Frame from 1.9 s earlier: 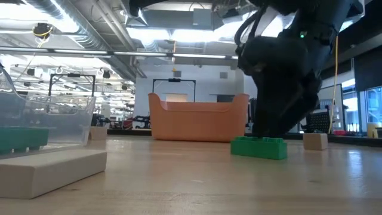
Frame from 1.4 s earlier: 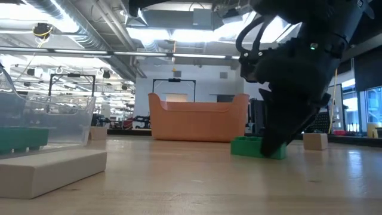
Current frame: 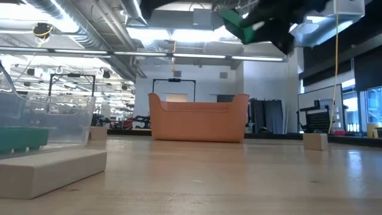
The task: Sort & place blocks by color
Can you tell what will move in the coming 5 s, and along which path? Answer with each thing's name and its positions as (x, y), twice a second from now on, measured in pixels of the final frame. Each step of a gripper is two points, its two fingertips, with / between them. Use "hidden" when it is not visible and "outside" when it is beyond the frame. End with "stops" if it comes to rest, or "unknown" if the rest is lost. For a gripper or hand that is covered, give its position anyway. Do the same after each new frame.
green toy brick: (237, 26) (207, 13) (204, 10) (203, 9) (185, 6) (164, 4) (139, 5) (99, 21) (58, 37) (26, 76) (18, 129)
robot's left gripper: outside (203, 10)/outside (202, 8)/outside (201, 11)/outside (199, 10)/outside (158, 11)/(157, 1) outside (140, 0)/outside (92, 22)/(87, 10) (36, 77)/(20, 73) (40, 100)/(16, 98)
robot's right gripper: (240, 29)/(242, 41) (211, 19)/(213, 31) (208, 14)/(209, 26) (207, 12)/(208, 24) (207, 10)/(209, 24) (279, 34)/(279, 56) outside/(254, 35) outside/(237, 1) outside/(237, 3) outside/(238, 6) outside/(238, 6)

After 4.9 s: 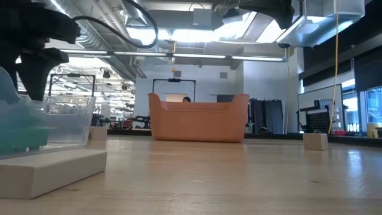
green toy brick: (18, 127) (19, 136) stops
small wooden block: (315, 142) (315, 142) (315, 142) (315, 142) (315, 142) (319, 142) (313, 122) (281, 62) (246, 8) (250, 4) hidden
robot's left gripper: (38, 101)/(14, 100) (108, 30)/(98, 11) outside outside outside outside outside outside outside outside outside
robot's right gripper: outside/(238, 6) outside/(237, 6) outside/(235, 3) (266, 49)/(292, 70) (300, 115)/(343, 124) (303, 141)/(339, 146) (315, 128)/(329, 129) (278, 53)/(280, 63) (246, 6)/(246, 19) (250, 3)/(250, 17) outside

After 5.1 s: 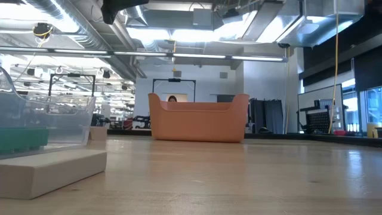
small wooden block: (97, 133) (97, 133) (97, 133) (97, 133) (97, 133) (97, 133) (97, 133) (97, 133) (97, 133) (98, 130) (104, 116)
robot's left gripper: outside outside outside (149, 0)/outside outside outside (149, 0)/outside (117, 60)/(108, 59) (104, 113)/(85, 117) (104, 131)/(85, 134) (100, 124)/(92, 126)
robot's right gripper: outside outside outside outside outside/(297, 4) outside outside outside outside stops

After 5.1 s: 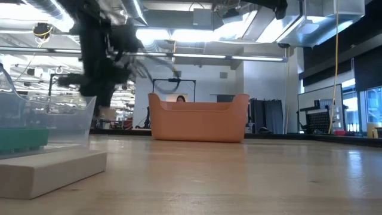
small wooden block: (106, 113) (140, 19) hidden hidden hidden hidden hidden hidden hidden hidden hidden
robot's left gripper: (105, 114)/(98, 115) (143, 26)/(144, 20) outside outside outside outside outside outside outside stops

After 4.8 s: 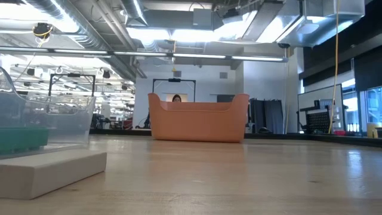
robot's left gripper: outside outside outside outside outside outside outside outside outside (161, 29)/(105, 27) (126, 87)/(56, 86)

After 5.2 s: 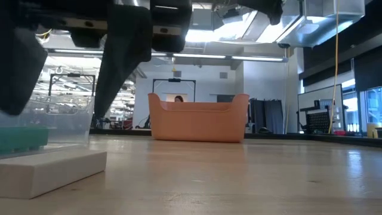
green toy brick: (19, 136) (19, 128) (6, 124) (7, 139) (7, 139) (7, 139) (7, 139) (7, 139) (7, 139) (6, 139) (4, 139)
long wooden block: (50, 172) (51, 172) (54, 172) (88, 170) (116, 165) (133, 162) (135, 163) (140, 163) (127, 160) (107, 158) (88, 160)
clear plastic bin: (41, 121) (41, 111) (29, 107) (25, 119) stops
green toy brick: (19, 140) (18, 133) (6, 129) (6, 142) (6, 142) (7, 142) (7, 142) (7, 142) (7, 142) (6, 142) (3, 142)
robot's left gripper: (96, 110)/(14, 108) (100, 152)/(18, 156) (106, 153)/(38, 159) (91, 153)/(77, 154) (125, 145)/(105, 148) (161, 119)/(121, 124) (163, 133)/(122, 139) (157, 143)/(115, 148) (163, 164)/(121, 169) (153, 164)/(108, 168) (131, 167)/(77, 172)

